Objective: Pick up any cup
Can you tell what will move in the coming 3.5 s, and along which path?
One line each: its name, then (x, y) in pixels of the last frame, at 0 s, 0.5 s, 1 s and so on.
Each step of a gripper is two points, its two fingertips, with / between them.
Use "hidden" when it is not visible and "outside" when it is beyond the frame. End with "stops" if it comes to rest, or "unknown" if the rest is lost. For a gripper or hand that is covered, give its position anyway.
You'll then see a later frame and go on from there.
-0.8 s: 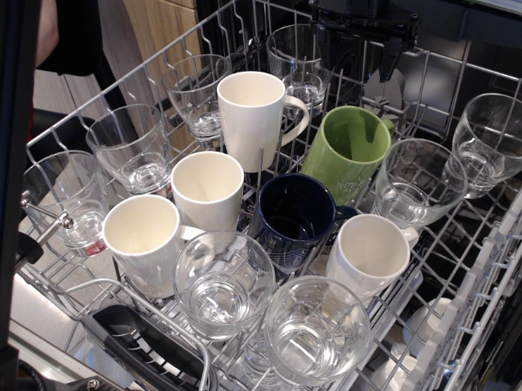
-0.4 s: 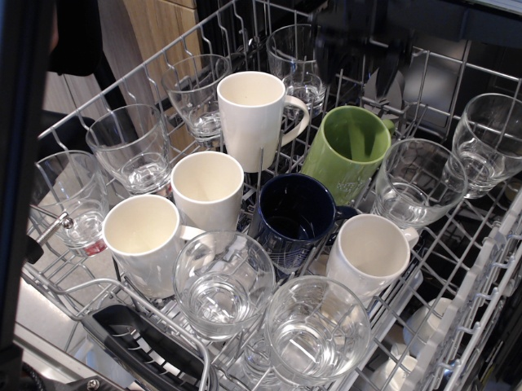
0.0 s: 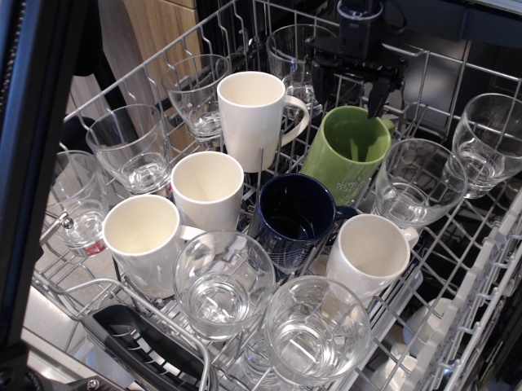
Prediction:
green mug: (347, 155) (347, 155) (347, 155) (347, 155) (348, 156) (351, 147) (355, 130) (357, 116)
black robot gripper: (321, 103)/(373, 117) (323, 115)/(373, 125) (320, 123)/(368, 132) (314, 132)/(356, 140) (312, 140)/(339, 143) (313, 130)/(332, 129) (313, 110)/(333, 108) (314, 94)/(334, 91)

